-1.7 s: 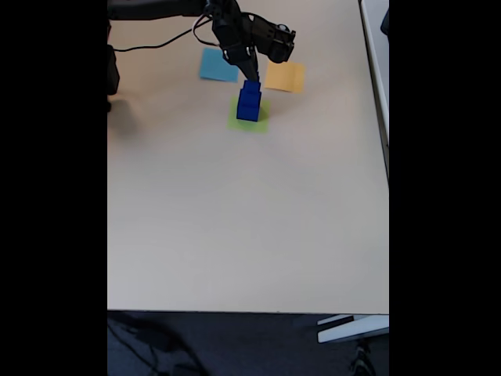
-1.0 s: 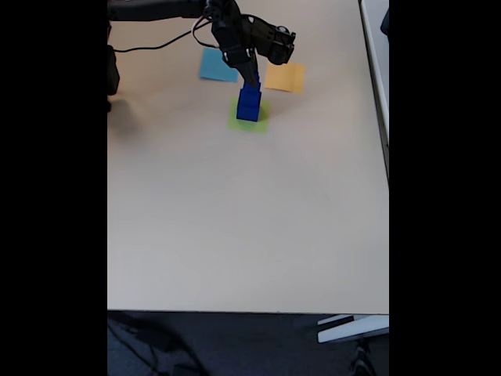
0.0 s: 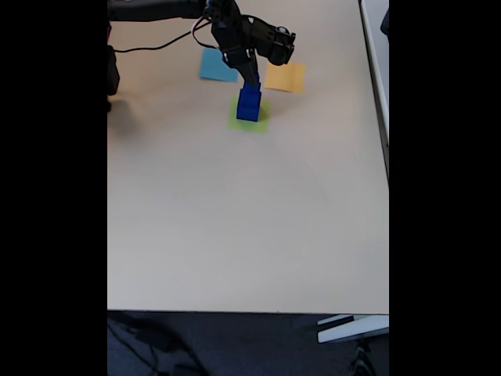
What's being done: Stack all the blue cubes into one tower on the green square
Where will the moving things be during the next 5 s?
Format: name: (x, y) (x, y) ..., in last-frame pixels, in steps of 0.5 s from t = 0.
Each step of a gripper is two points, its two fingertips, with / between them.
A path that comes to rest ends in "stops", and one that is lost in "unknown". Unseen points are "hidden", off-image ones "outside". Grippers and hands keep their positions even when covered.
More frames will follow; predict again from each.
gripper: (258, 75)/(257, 84) (258, 75)/(257, 83) (258, 76)/(256, 84) (263, 70)/(262, 78) (274, 58)/(274, 61) (258, 57)/(258, 57) (238, 60)/(238, 60) (237, 65)/(237, 65) (240, 65)/(240, 65) (249, 57)/(249, 58) (250, 54)/(250, 54)

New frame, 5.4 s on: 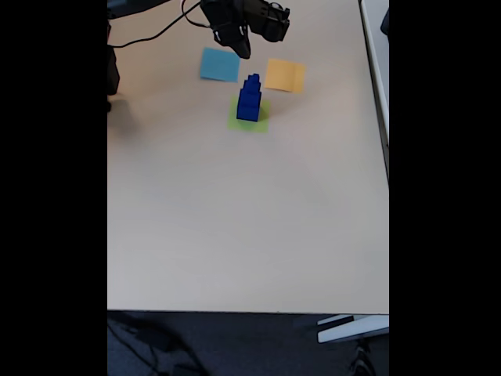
gripper: (250, 56)/(250, 57) (229, 62)/(229, 62) (195, 62)/(195, 62) (188, 77)/(188, 77) (190, 79)/(190, 79) (181, 90)/(181, 90) stops

